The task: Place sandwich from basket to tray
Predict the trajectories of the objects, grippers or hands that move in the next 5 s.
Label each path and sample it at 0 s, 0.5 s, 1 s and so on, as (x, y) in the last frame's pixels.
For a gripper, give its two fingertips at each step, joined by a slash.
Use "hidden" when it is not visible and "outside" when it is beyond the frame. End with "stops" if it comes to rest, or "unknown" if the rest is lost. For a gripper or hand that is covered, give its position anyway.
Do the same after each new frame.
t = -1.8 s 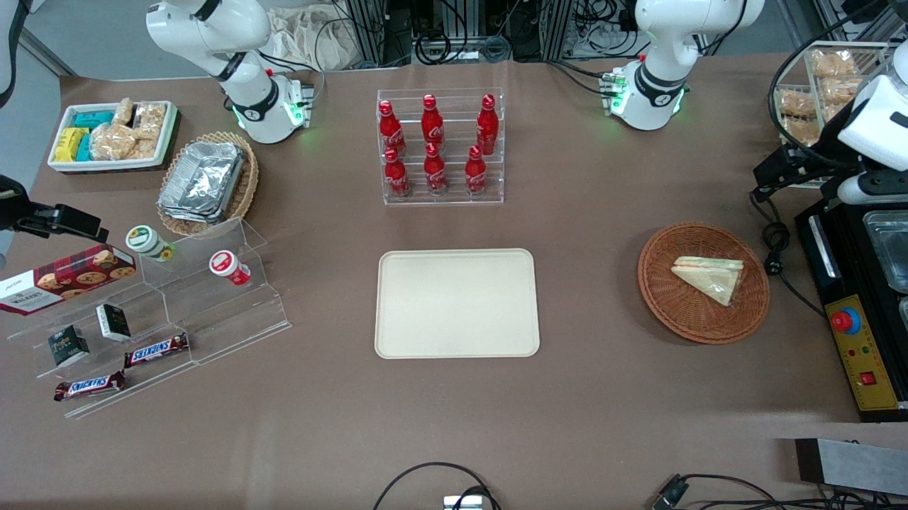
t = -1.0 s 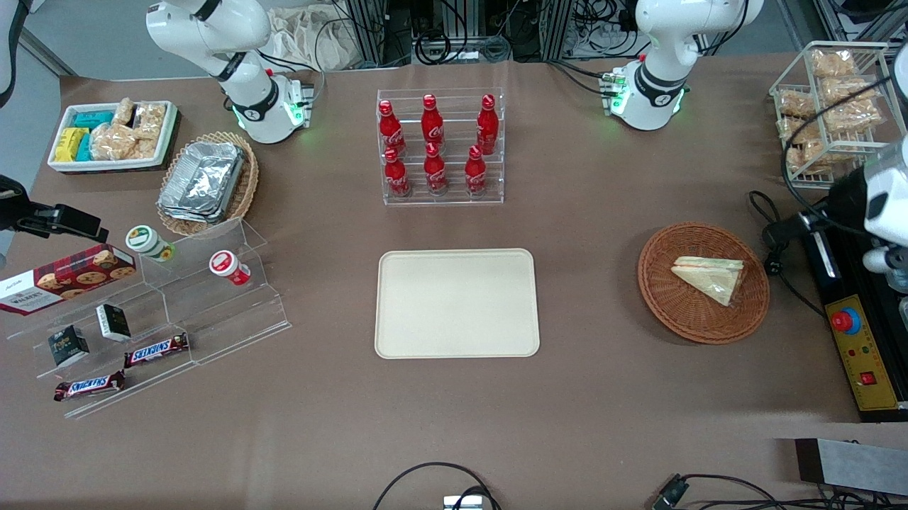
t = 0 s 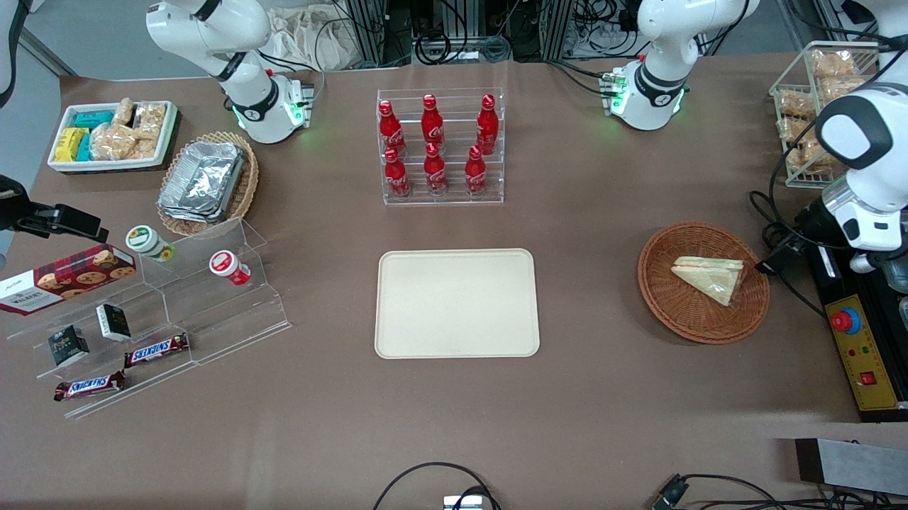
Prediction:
wrapped triangular sandwich: (712, 278) (712, 278) (712, 278) (711, 278) (709, 278) (705, 279) (701, 268) (668, 263) (613, 268) (559, 279) (529, 284)
gripper: (759, 269)/(779, 245) (738, 270)/(750, 244) (728, 274)/(740, 249) (720, 279)/(731, 255) (714, 278)/(720, 265) (711, 279)/(716, 271) (715, 260)/(722, 256) (669, 257)/(679, 255) (612, 259)/(622, 258) (559, 266)/(567, 266) (530, 272)/(537, 272)

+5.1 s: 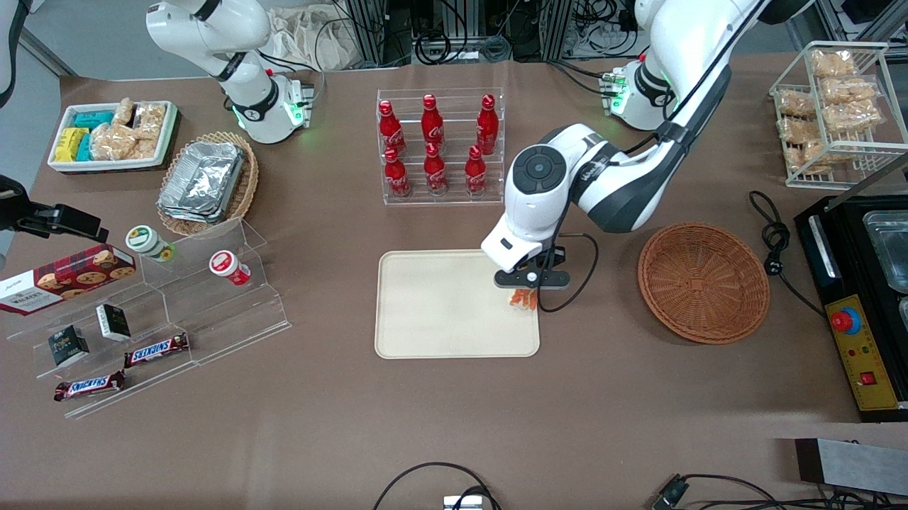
wrapped triangular sandwich: (524, 285) (510, 290) (504, 290) (502, 291) (501, 292) (501, 292) (501, 292) hidden (501, 292) stops
gripper: (524, 272)/(531, 272) (511, 284)/(518, 284) (504, 286)/(510, 285) (497, 286)/(504, 287) (497, 288)/(504, 289) (490, 290)/(510, 290) (480, 297)/(518, 296) (501, 308)/(542, 302) (565, 333)/(612, 315) (638, 323)/(690, 309) (739, 286)/(798, 282)

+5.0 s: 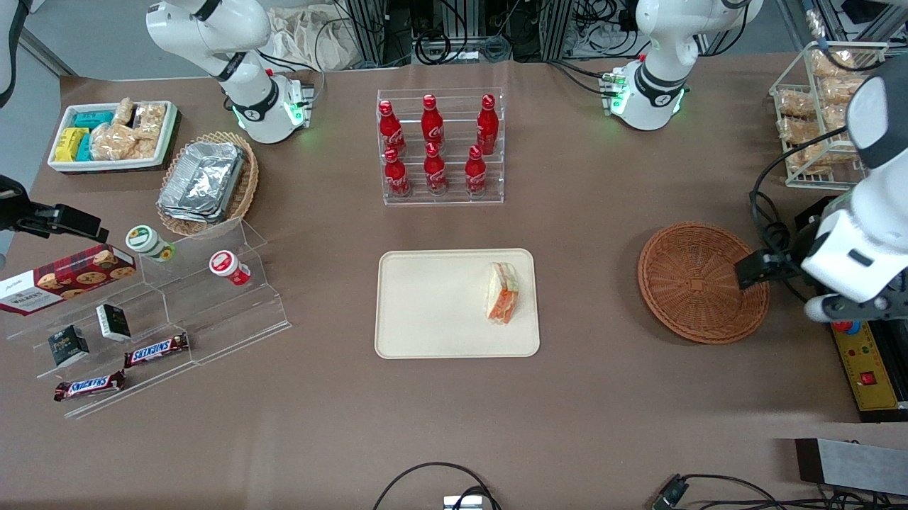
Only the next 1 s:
gripper: (741, 284)/(801, 280) (775, 241)/(840, 237) (807, 201)/(876, 200)

